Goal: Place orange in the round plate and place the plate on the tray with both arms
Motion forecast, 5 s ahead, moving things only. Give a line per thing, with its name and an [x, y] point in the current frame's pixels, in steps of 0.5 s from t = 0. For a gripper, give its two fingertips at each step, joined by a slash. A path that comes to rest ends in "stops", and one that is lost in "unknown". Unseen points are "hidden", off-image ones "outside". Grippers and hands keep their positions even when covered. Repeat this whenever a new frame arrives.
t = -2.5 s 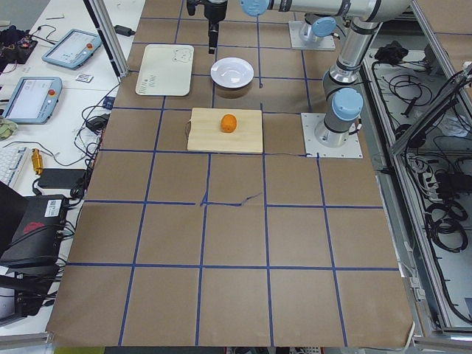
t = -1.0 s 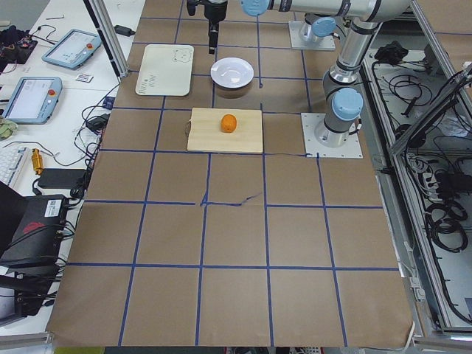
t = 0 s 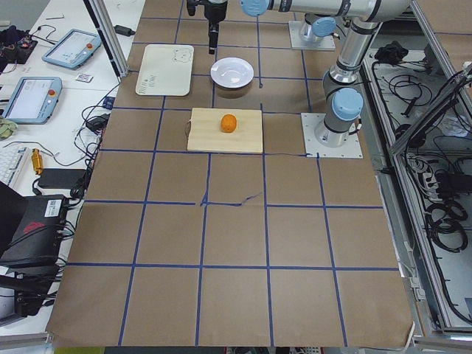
orange: [229, 123] [229, 123] [229, 123] [229, 123] [229, 123] [228, 122] [227, 122] [229, 96] [230, 72] stops
right gripper: [212, 54]/[212, 47] [213, 55]/[213, 49] [214, 57]/[214, 50] [219, 83]/[220, 76] [226, 116]/[226, 108] [226, 124]/[227, 115] [225, 128]/[226, 119] [226, 102]/[228, 94] [228, 77]/[228, 69] [225, 74]/[226, 66] [222, 71]/[223, 63]

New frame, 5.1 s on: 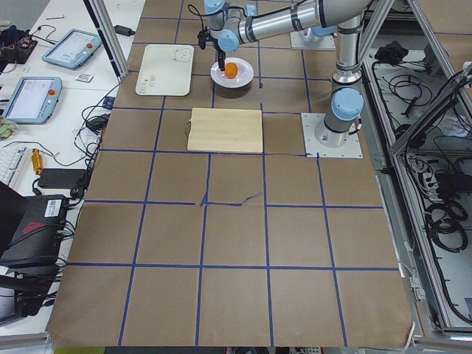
orange: [231, 70] [231, 70] [231, 70] [231, 70] [231, 70] [230, 70] [217, 63] [200, 60] [178, 61] [161, 62] [160, 64]
white round plate: [232, 72] [232, 72] [232, 72] [232, 72] [232, 72] [231, 72] [218, 66] [201, 63] [179, 63] [162, 63] [163, 64]
right gripper: [222, 71]/[223, 63] [215, 58]/[216, 51] [209, 47]/[210, 40] [210, 48]/[210, 41] stops
left gripper: outside outside [221, 35]/[222, 31] [225, 45]/[226, 40] [229, 54]/[230, 50] [232, 62]/[233, 58] [223, 56]/[224, 53] [208, 53]/[209, 51] [186, 54]/[187, 52] [170, 55]/[171, 52] outside

